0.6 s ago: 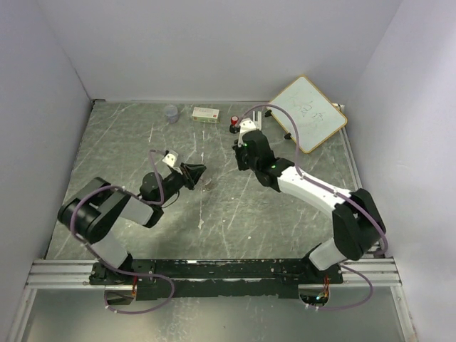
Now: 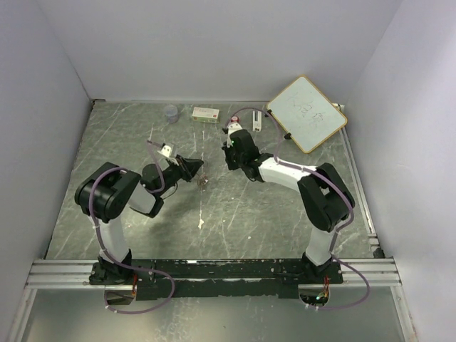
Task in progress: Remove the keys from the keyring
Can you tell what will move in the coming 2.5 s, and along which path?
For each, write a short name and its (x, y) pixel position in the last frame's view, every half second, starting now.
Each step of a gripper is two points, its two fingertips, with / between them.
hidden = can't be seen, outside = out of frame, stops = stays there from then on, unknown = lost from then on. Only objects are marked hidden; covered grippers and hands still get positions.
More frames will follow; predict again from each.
robot's left gripper: (202, 161)/(203, 161) (195, 159)/(200, 160) (187, 157)/(203, 160) (177, 145)/(195, 149) (161, 147)/(182, 151) (153, 155)/(174, 158)
robot's right gripper: (227, 160)/(228, 160) (230, 161)/(231, 160) (224, 160)/(232, 157) (225, 148)/(247, 141) (260, 146)/(287, 146) (292, 147)/(320, 157)

